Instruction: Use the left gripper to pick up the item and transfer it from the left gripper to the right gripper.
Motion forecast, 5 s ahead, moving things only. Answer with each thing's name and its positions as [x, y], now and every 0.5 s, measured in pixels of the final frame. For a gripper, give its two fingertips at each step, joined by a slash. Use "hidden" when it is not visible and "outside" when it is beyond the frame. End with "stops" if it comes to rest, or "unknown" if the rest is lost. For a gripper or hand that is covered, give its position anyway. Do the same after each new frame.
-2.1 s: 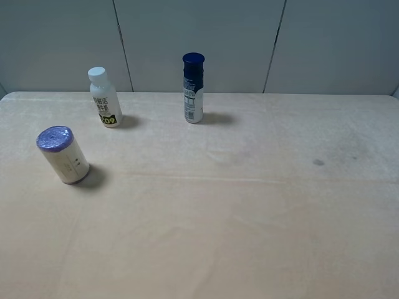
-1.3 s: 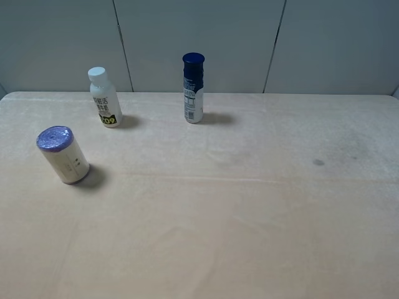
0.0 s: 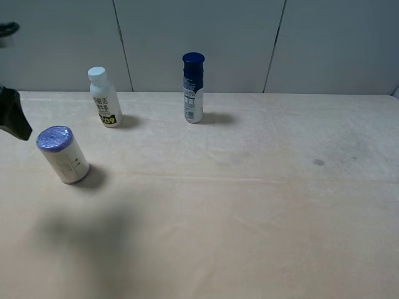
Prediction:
white roll with purple ends: [64, 155] [64, 155] [64, 155] [66, 150] [62, 123] [100, 110] [163, 117] [205, 124] [244, 131] stops
left gripper: [27, 138]/[0, 137] [72, 143]/[15, 141] [85, 159]/[39, 155] [83, 155]/[48, 150] [80, 127]/[43, 121] [119, 112]/[80, 106] [180, 116]/[143, 113] [220, 119]/[183, 122] [257, 122]/[220, 130] stops
right gripper: outside outside outside outside outside outside outside outside [369, 128]/[394, 92] [307, 145]/[337, 106] [244, 162]/[279, 121]

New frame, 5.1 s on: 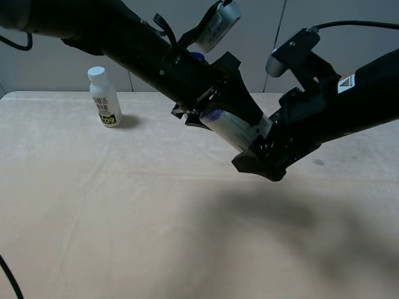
left gripper: [257, 122]/[220, 130] [259, 120]/[221, 128] [261, 118]/[223, 127] [266, 112]/[220, 126] [253, 98]/[209, 122] [223, 80]/[193, 114] [141, 62]/[105, 75] [69, 41]/[17, 34] outside outside outside
right gripper: [234, 165]/[270, 123] [233, 159]/[268, 118] [234, 155]/[264, 119] [236, 155]/[262, 123] [236, 156]/[262, 124] [236, 156]/[262, 124] [236, 156]/[262, 124] [236, 156]/[262, 124] [235, 155]/[262, 123] stops

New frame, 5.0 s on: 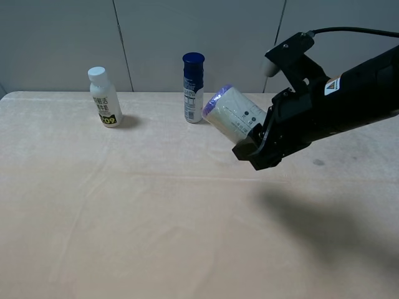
white roll with purple ends: [243, 124] [245, 126] [284, 109] [307, 124] [299, 145] [295, 154] [294, 158] stops
right gripper: [234, 153]/[262, 121] [236, 154]/[264, 126] [272, 133]/[302, 112] [293, 142]/[323, 128] [288, 150]/[321, 139] [286, 138]/[326, 131] outside outside outside outside outside

